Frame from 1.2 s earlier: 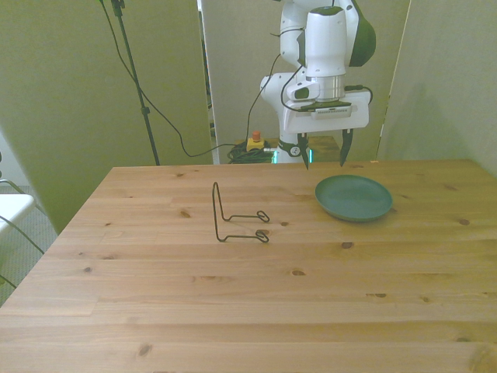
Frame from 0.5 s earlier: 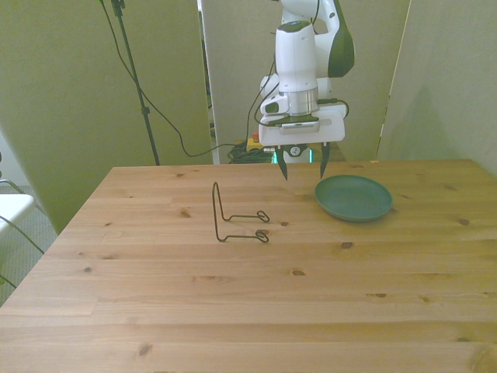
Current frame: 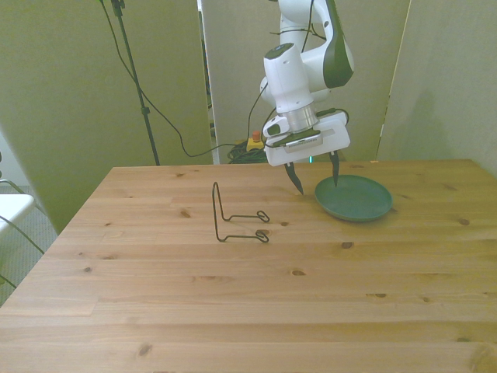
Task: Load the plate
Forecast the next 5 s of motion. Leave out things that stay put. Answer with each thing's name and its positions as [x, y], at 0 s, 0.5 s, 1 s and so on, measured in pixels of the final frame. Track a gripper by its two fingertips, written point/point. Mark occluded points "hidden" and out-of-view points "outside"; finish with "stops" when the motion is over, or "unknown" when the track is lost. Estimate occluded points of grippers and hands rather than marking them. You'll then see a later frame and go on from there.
green plate: [353, 198] [354, 198] [356, 199] [356, 199] [357, 192] [358, 181] [359, 169] [322, 169] [275, 171] [237, 175] [234, 188]
robot gripper: [303, 194]/[336, 186] [314, 203]/[346, 193] [321, 207]/[349, 197] [321, 207]/[340, 200] [320, 196]/[332, 192] [319, 179]/[327, 176] [319, 162]/[322, 160] [288, 151]/[291, 151] [250, 142]/[253, 142] [219, 137]/[222, 139] [217, 150]/[220, 152]

